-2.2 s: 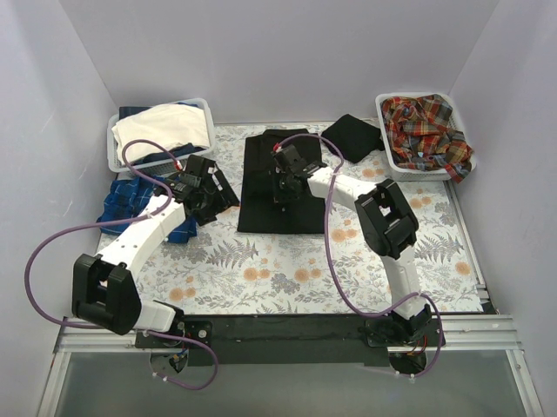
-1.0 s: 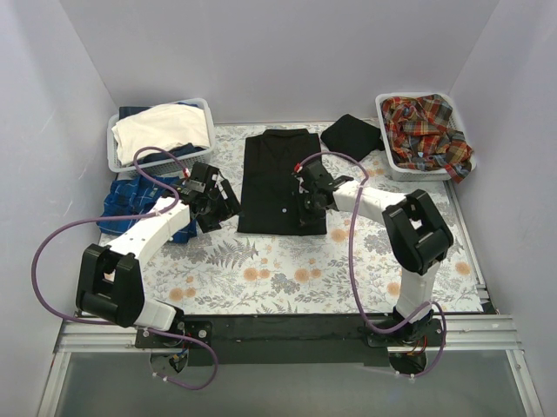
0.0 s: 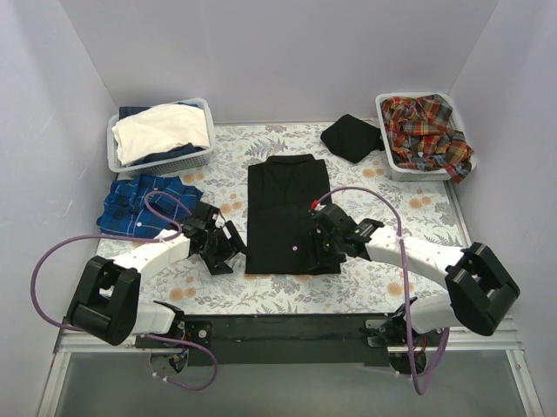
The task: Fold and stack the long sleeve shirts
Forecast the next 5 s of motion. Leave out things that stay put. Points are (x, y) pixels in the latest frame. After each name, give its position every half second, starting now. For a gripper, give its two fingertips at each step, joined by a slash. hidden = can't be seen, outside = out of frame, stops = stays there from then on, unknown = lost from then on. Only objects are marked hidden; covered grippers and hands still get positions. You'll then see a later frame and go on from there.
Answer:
black button-up shirt: (291, 216) (291, 216) (291, 216) (288, 218) (274, 215) (268, 213) (276, 219) (299, 235) (305, 239) (309, 239) (310, 239)
robot's left gripper: (234, 269)/(251, 256) (242, 277)/(258, 262) (228, 274)/(245, 259) (223, 272)/(240, 256) (212, 274)/(231, 256) (212, 273)/(231, 256) (214, 271)/(233, 255) (226, 263)/(244, 249) (237, 240)/(250, 229) (250, 235)/(250, 235) (248, 236)/(248, 236)
robot's right gripper: (307, 266)/(324, 263) (330, 279)/(350, 279) (329, 255)/(344, 253) (326, 272)/(334, 269) (251, 267)/(259, 262) (308, 203)/(317, 201) (321, 218)/(328, 218) (344, 271)/(351, 271) (346, 259)/(354, 260) (324, 237)/(331, 238) (309, 236)/(311, 236)

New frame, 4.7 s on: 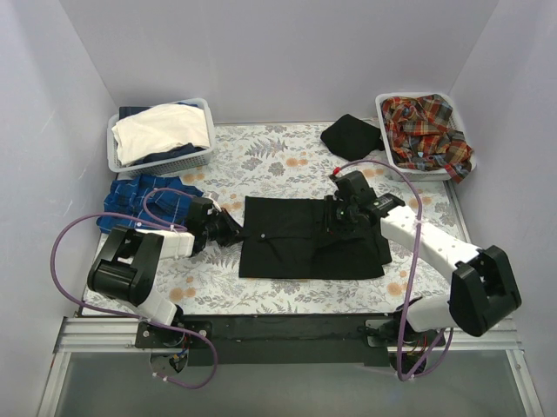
black button-up shirt: (312, 239) (309, 240) (295, 238) (293, 238) (293, 238) (288, 236) (291, 237) (305, 245) (311, 251) (311, 249) (311, 245)
robot's left gripper: (250, 235)/(250, 235) (247, 235)/(247, 235) (246, 214)/(246, 214) (247, 211)/(247, 211) (246, 211)/(246, 211) (245, 210)/(245, 210) (265, 209)/(265, 209) (311, 223)/(323, 222) (317, 213)/(334, 212) (288, 225)/(306, 222) (273, 246)/(291, 243)
robot's right gripper: (319, 231)/(325, 231) (309, 240)/(309, 240) (287, 244)/(287, 244) (301, 213)/(309, 212) (351, 246)/(359, 248) (350, 256)/(355, 257) (334, 253)/(339, 254) (336, 247)/(342, 248) (344, 243)/(358, 247) (335, 252)/(351, 256) (339, 236)/(339, 236)

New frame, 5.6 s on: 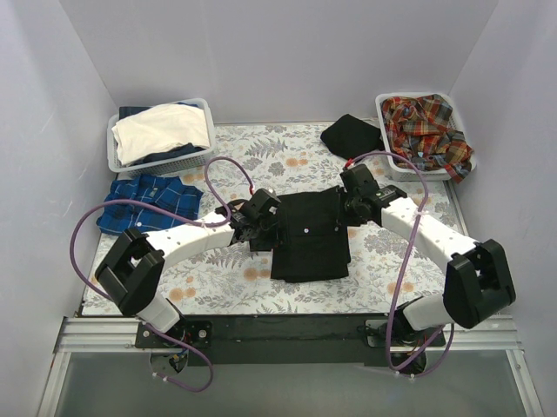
black button-up shirt: (311, 236) (312, 239) (314, 241) (319, 245) (329, 251) (323, 251) (311, 249) (310, 249) (311, 249) (321, 248) (343, 222)
robot's left gripper: (273, 249)/(290, 246) (269, 225)/(287, 222) (264, 203)/(282, 199) (279, 204)/(295, 201) (313, 230)/(329, 230) (292, 246)/(309, 245) (279, 256)/(296, 254) (279, 256)/(296, 254) (278, 257)/(296, 254) (259, 233)/(284, 226) (231, 198)/(258, 186)
robot's right gripper: (337, 222)/(342, 223) (328, 220)/(340, 220) (292, 267)/(301, 264) (322, 281)/(330, 280) (351, 276)/(361, 277) (345, 251)/(355, 253) (350, 236)/(370, 242) (336, 249)/(353, 256) (332, 253)/(335, 255) (360, 249)/(360, 249) (408, 191)/(409, 191)

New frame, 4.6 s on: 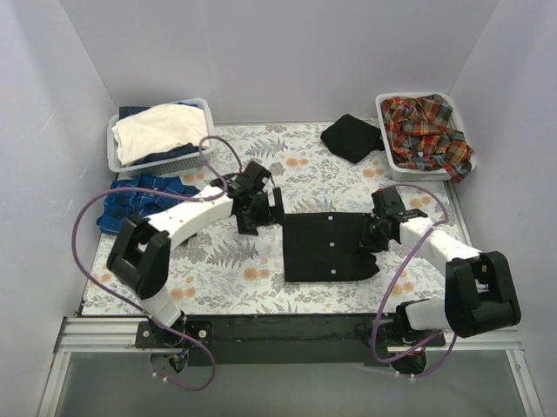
black button-up shirt: (329, 247) (347, 217) (351, 204) (321, 223) (305, 229) (305, 229) (306, 229) (302, 233) (298, 236) (294, 237) (283, 214)
robot's left gripper: (259, 233)/(284, 226) (231, 198)/(258, 186) (195, 201)/(221, 185) (178, 201)/(204, 182) (211, 212)/(233, 197) (268, 234)/(290, 225) (268, 241)/(293, 233) (261, 258)/(284, 245) (267, 257)/(270, 255) (261, 240)/(262, 240) (280, 186)/(280, 186)
robot's right gripper: (360, 249)/(361, 249) (408, 191)/(409, 191) (331, 226)/(331, 225) (273, 250)/(290, 234) (322, 227)/(349, 223) (347, 218)/(368, 226) (335, 225)/(352, 234) (328, 230)/(342, 238) (322, 240)/(335, 249) (328, 234)/(344, 242) (345, 218)/(364, 225)

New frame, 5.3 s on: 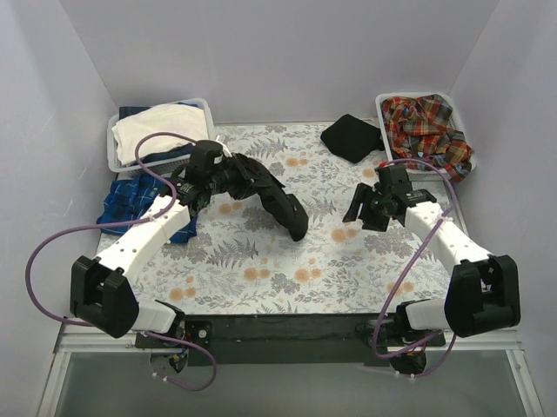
black button-up shirt: (275, 198) (272, 204) (255, 220) (244, 233) (244, 246) (243, 256) (243, 242) (232, 211) (192, 201) (152, 200) (139, 199)
robot's left gripper: (270, 185)/(271, 184) (263, 191)/(264, 191) (243, 215)/(244, 215) (231, 247)/(231, 246) (218, 284)/(219, 283) (215, 276)/(215, 275) (219, 233)/(220, 233) (193, 206)/(193, 206) (149, 194)/(149, 193) (110, 200)/(111, 200) (93, 201)/(94, 201)
robot's right gripper: (344, 219)/(362, 226) (304, 250)/(304, 250) (282, 258)/(282, 258) (281, 240)/(281, 240) (275, 187)/(275, 187) (272, 221)/(287, 220) (280, 224)/(293, 225) (284, 217)/(297, 218) (286, 221)/(298, 222) stops

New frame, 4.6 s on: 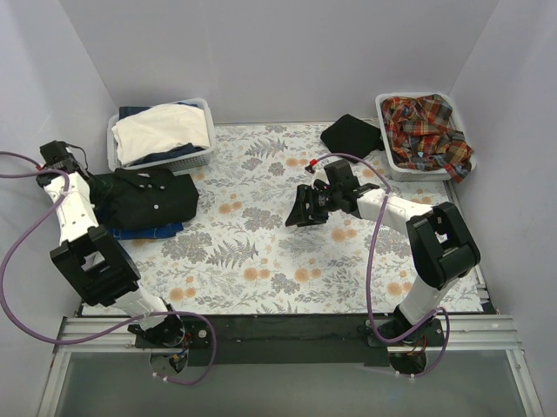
black button-up shirt: (144, 200) (138, 199) (138, 207) (137, 207) (136, 207) (135, 208) (136, 206) (136, 204) (134, 208) stops
robot's left gripper: (111, 201)/(111, 200) (94, 201)/(94, 200) (111, 178)/(131, 162) (184, 207)/(203, 193) (184, 210)/(205, 200) (168, 224)/(188, 207) (156, 236)/(173, 217) (125, 249)/(137, 227) (120, 236)/(133, 212) (151, 217)/(170, 194) (217, 208)/(243, 197)
robot's right gripper: (286, 223)/(298, 224) (286, 223)/(297, 224) (285, 223)/(297, 224) (285, 224)/(297, 226) (286, 228)/(297, 230) (286, 229)/(297, 231) (285, 229)/(296, 230) (285, 229)/(295, 230) (287, 229)/(298, 230) (299, 224)/(313, 224) (339, 209)/(359, 209)

